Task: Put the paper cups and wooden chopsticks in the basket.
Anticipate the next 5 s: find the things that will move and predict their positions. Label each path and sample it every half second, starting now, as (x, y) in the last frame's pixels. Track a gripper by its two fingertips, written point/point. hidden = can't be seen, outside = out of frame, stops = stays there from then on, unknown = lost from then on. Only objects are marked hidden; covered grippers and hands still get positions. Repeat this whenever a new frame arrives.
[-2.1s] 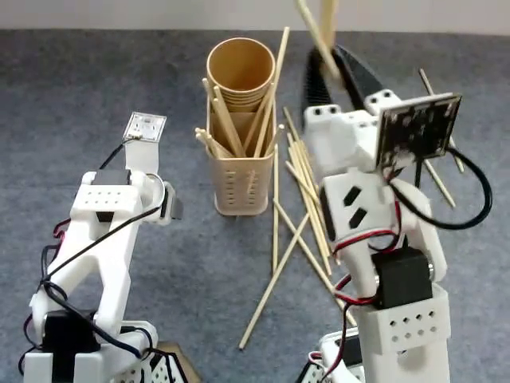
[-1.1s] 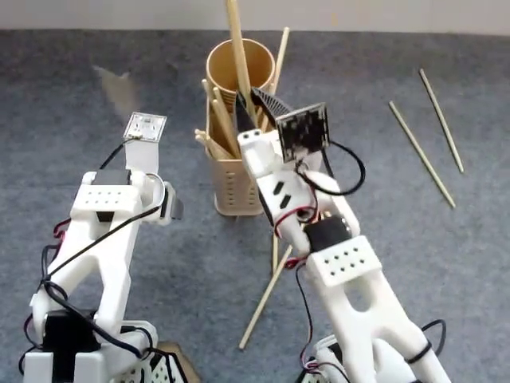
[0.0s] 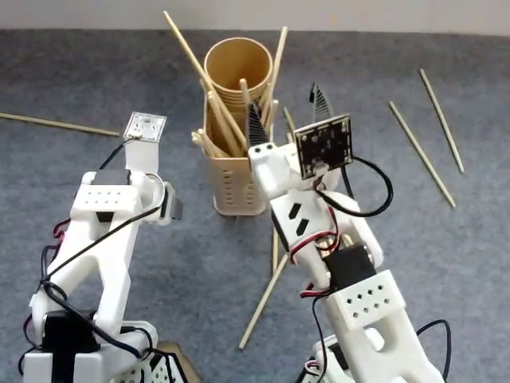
wooden chopstick: (206, 81) (212, 84) (212, 84) (212, 84) (212, 84) (212, 84) (212, 84) (208, 88) (200, 107) (224, 116) (224, 123)
wooden chopstick: (250, 126) (261, 138) (263, 140) (263, 140) (263, 140) (263, 140) (263, 140) (261, 140) (254, 140) (261, 137) (261, 137)
left gripper: (132, 211)/(178, 214) (103, 133)/(150, 127) (114, 61)/(170, 52) (128, 22)/(192, 12) (100, 43)/(158, 34) (119, 54)/(172, 46) (128, 37)/(185, 28) (141, 30)/(191, 21) (172, 52)/(184, 51) (189, 46)/(204, 44) (88, 31)/(124, 17)
right gripper: (251, 103)/(314, 83) (314, 149)/(374, 140) (334, 190)/(390, 184) (321, 216)/(370, 207) (316, 217)/(364, 207) (306, 219)/(354, 207) (303, 224)/(349, 210) (300, 227)/(344, 213) stops

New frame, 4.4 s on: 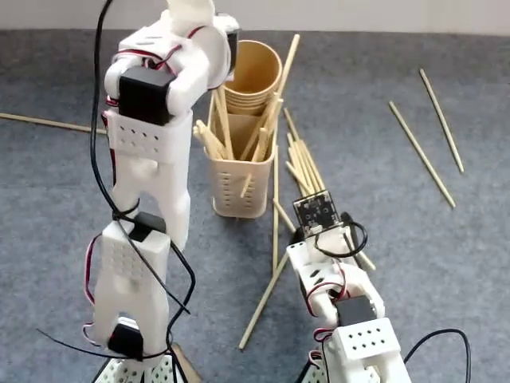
wooden chopstick: (60, 124) (60, 124) (60, 124) (60, 124) (60, 124) (60, 124) (60, 124) hidden (234, 54) (242, 71) (258, 70)
left gripper: (209, 49)/(220, 49) (108, 34)/(140, 23) (65, 55)/(99, 38) (61, 101)/(86, 81) (59, 136)/(77, 114) (66, 131)/(85, 110) (82, 118)/(88, 112) (118, 61)/(128, 57) (191, 45)/(202, 45) (234, 76)/(244, 79) (246, 69)/(261, 73)

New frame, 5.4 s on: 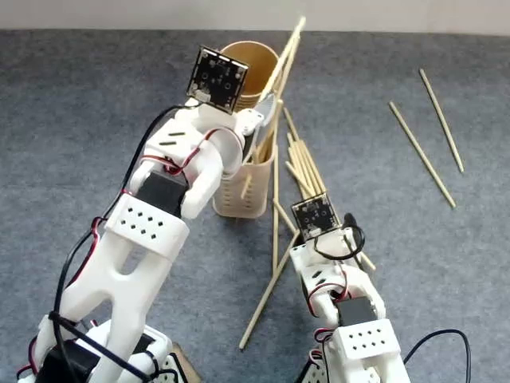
wooden chopstick: (272, 88) (278, 85) (272, 85) (266, 85) (260, 97) (254, 118) (249, 138) (250, 132) (255, 87) (261, 69) (262, 61)
stack of brown paper cups: (246, 80) (246, 80) (241, 77) (236, 74) (235, 74) (239, 75) (241, 76) (243, 77) hidden (248, 77) (248, 77)
left gripper: (237, 88)/(273, 95) (217, 70)/(250, 75) (232, 79)/(260, 83) (247, 88)/(269, 91) (251, 89)/(272, 91) (248, 87)/(271, 87) (248, 99)/(267, 99) (256, 113)/(265, 117) (271, 49)/(281, 53) (272, 38)/(282, 44) (278, 23)/(287, 27)

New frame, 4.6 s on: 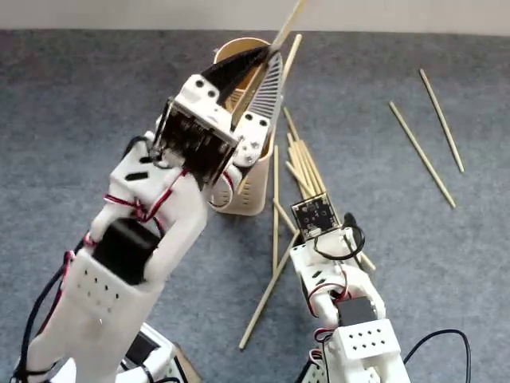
wooden chopstick: (262, 70) (262, 59) (257, 68) (247, 93) (238, 119) (234, 129) stops
wooden chopstick: (422, 154) (422, 154) (422, 154) (422, 154) (422, 154) (422, 154) (422, 154) (422, 154) (412, 160) (401, 166) (395, 170)
left gripper: (269, 46)/(280, 53) (280, 17)/(289, 21) (270, 31)/(280, 34) (222, 25)/(239, 27) (175, 18)/(198, 19) (81, 85)/(104, 75) (108, 160)/(124, 153) (118, 180)/(133, 173) stops
right gripper: (301, 228)/(347, 213) (301, 228)/(347, 213) (301, 228)/(347, 213) (308, 228)/(355, 215) (315, 228)/(362, 217) (355, 211)/(406, 209) (432, 194)/(481, 203) (429, 163)/(472, 161) (420, 168)/(458, 157) (412, 173)/(445, 154) (406, 174)/(439, 153)

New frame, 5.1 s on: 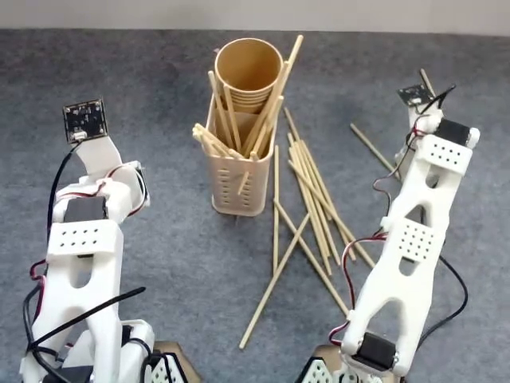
wooden chopstick: (442, 120) (442, 120) (445, 126) (433, 109) (399, 107) (349, 144) (361, 163) (370, 177) stops
right gripper: (406, 174)/(440, 153) (430, 157)/(467, 155) (431, 156)/(456, 155) (431, 142)/(440, 142) (404, 140)/(413, 138) (368, 177)/(377, 171) (378, 197)/(388, 189) (386, 211)/(398, 202) (387, 206)/(406, 190) (388, 196)/(411, 178) (387, 179)/(404, 166)

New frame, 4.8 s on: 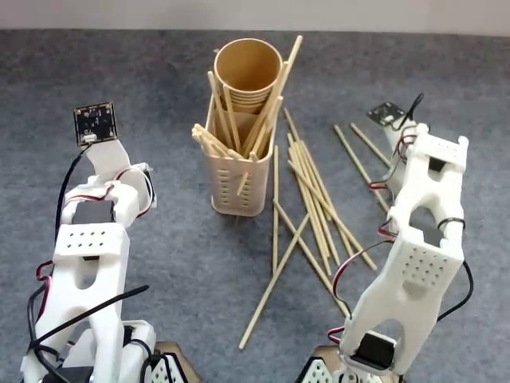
wooden chopstick: (395, 170) (382, 152) (372, 173) (366, 176) (359, 175) (359, 174) (359, 173) (359, 173) (368, 164) (362, 136) (311, 100)
wooden chopstick: (367, 178) (367, 178) (367, 178) (367, 177) (366, 171) (366, 169) (366, 168) (366, 168) (372, 161) (360, 137) (309, 101)
right gripper: (390, 185)/(411, 169) (383, 169)/(394, 162) (370, 188)/(390, 170) (362, 194)/(385, 171) (358, 190)/(377, 167) (359, 182)/(377, 162) (359, 176)/(375, 159) (357, 179)/(372, 162) (366, 173)/(378, 162) (360, 144)/(370, 140) (306, 98)/(318, 94)

